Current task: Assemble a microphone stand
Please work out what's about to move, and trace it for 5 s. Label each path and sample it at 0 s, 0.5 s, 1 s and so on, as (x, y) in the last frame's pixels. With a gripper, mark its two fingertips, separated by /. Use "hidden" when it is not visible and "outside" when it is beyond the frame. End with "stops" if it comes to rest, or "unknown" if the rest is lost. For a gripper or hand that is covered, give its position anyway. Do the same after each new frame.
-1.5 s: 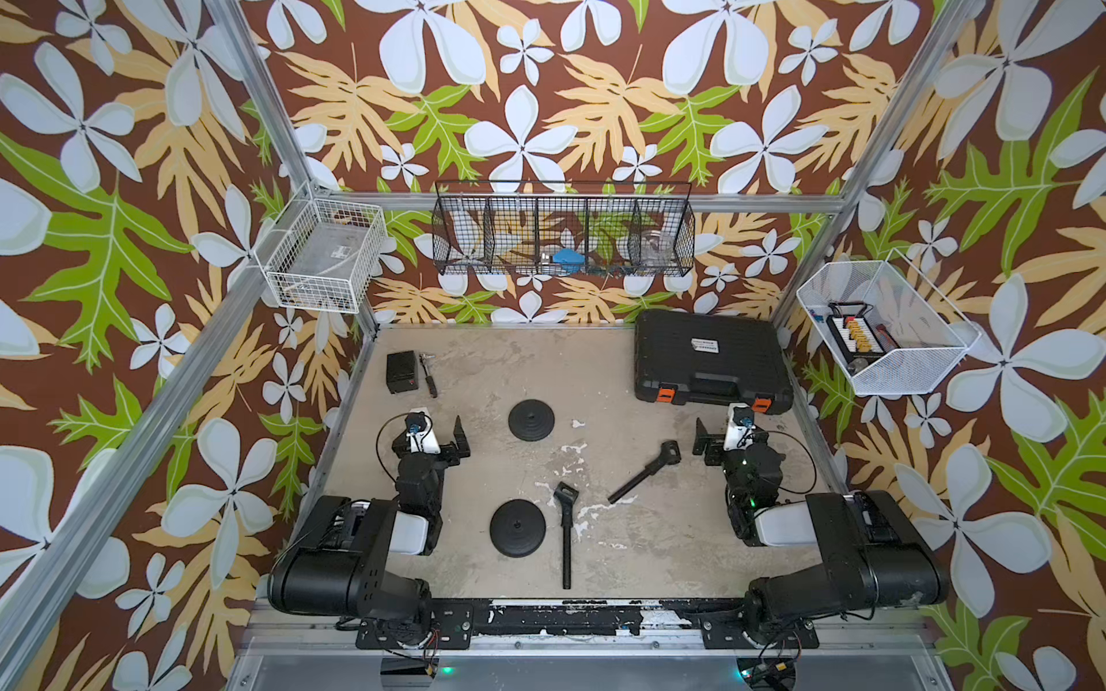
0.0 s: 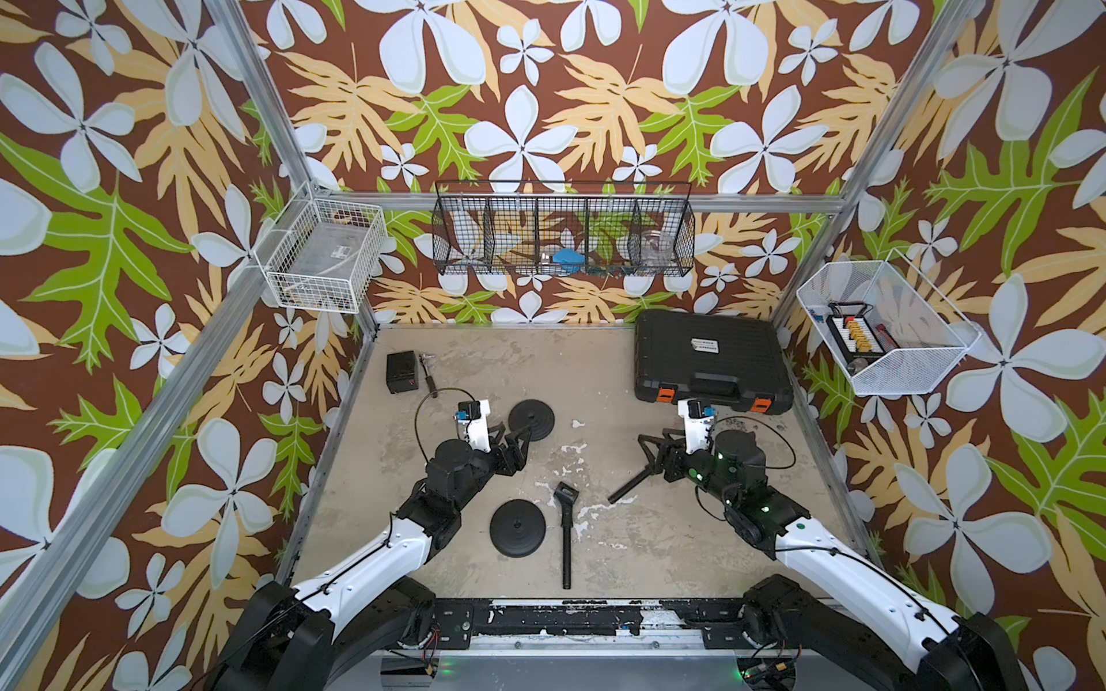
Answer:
black pole with mic clip: (646, 472) (646, 472) (646, 472) (646, 472) (643, 470) (641, 466) (641, 466) (641, 466) (641, 466) (641, 466) (603, 422)
robot's left gripper: (505, 426)/(530, 428) (517, 433)/(540, 434) (518, 438)/(541, 440) (518, 439)/(541, 441) (519, 439)/(541, 441) (521, 440)/(543, 442) (564, 434)/(586, 442) (622, 457)/(641, 470) (632, 467)/(645, 476) (639, 472)/(643, 475) (602, 429)/(608, 432)
robot's right gripper: (639, 437)/(662, 432) (653, 465)/(671, 468) (649, 468)/(664, 477) (648, 464)/(660, 475) (646, 459)/(655, 469) (652, 456)/(656, 460) (662, 438)/(682, 449) (685, 453)/(704, 465) (683, 456)/(699, 467) (682, 457)/(696, 466) (650, 438)/(665, 439)

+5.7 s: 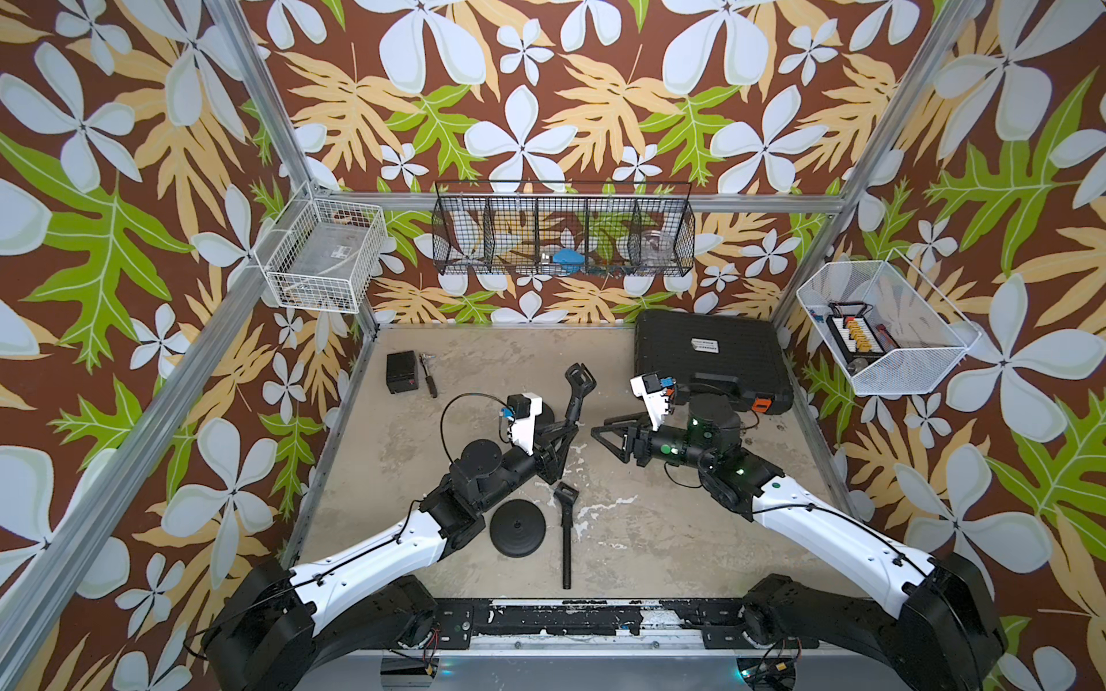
black pole with mic clip: (570, 418) (579, 417) (589, 418) (589, 418) (578, 394) (563, 370) (561, 374) (567, 379) (570, 384) (580, 390) (603, 402)
round black stand base: (531, 420) (531, 420) (531, 420) (531, 420) (531, 420) (531, 420) (531, 420) (532, 420) (534, 420) (547, 421) (577, 433)
robot's left gripper: (571, 424)/(576, 427) (582, 424)/(586, 427) (587, 425)/(592, 428) (591, 425)/(595, 428) (551, 389)/(569, 392) (507, 403)/(526, 397) (508, 414)/(528, 411) (509, 416)/(529, 413) (511, 416)/(531, 413) (526, 416)/(545, 416) (560, 420)/(578, 422)
robot's right gripper: (592, 431)/(604, 423) (590, 417)/(599, 408) (587, 409)/(594, 402) (586, 408)/(590, 404) (583, 360)/(590, 355) (554, 370)/(559, 363) (555, 377)/(561, 369) (561, 378)/(567, 371) (563, 383)/(568, 376) (573, 390)/(579, 382) (598, 398)/(606, 392)

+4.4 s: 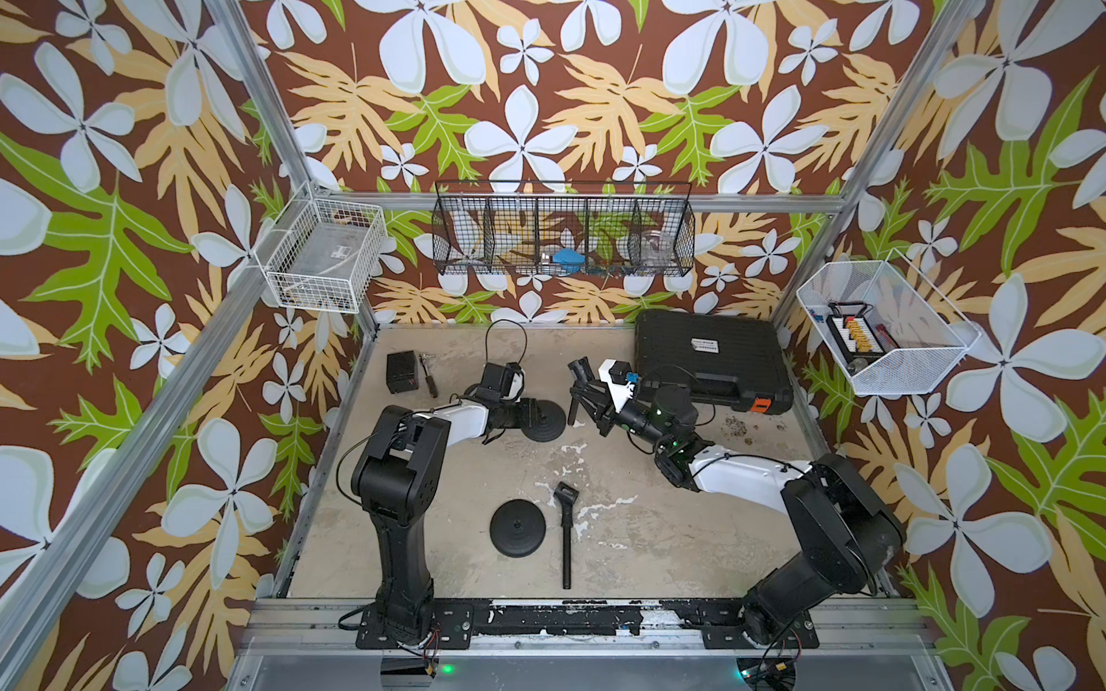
black pole with mic clip: (577, 389) (600, 401) (622, 413) (615, 419) (610, 424) (609, 425) (611, 425) (617, 431) stops
round black stand base: (543, 420) (573, 432) (603, 444) (604, 450) (605, 454) stops
robot's left gripper: (523, 416)/(541, 415) (556, 419)/(574, 421) (585, 433)/(603, 437) (583, 433)/(604, 440) (569, 437)/(589, 441) (570, 436)/(589, 441) (571, 437)/(589, 442) (571, 433)/(588, 440) (577, 433)/(592, 445) (581, 434)/(595, 448) (595, 445)/(607, 461)
robot's right gripper: (571, 389)/(577, 381) (595, 398)/(603, 391) (615, 408)/(623, 402) (611, 416)/(619, 410) (601, 420)/(608, 414) (600, 421)/(608, 415) (603, 420)/(610, 414) (604, 426)/(612, 419) (602, 421)/(610, 415) (604, 424)/(611, 418) (609, 434)/(616, 428)

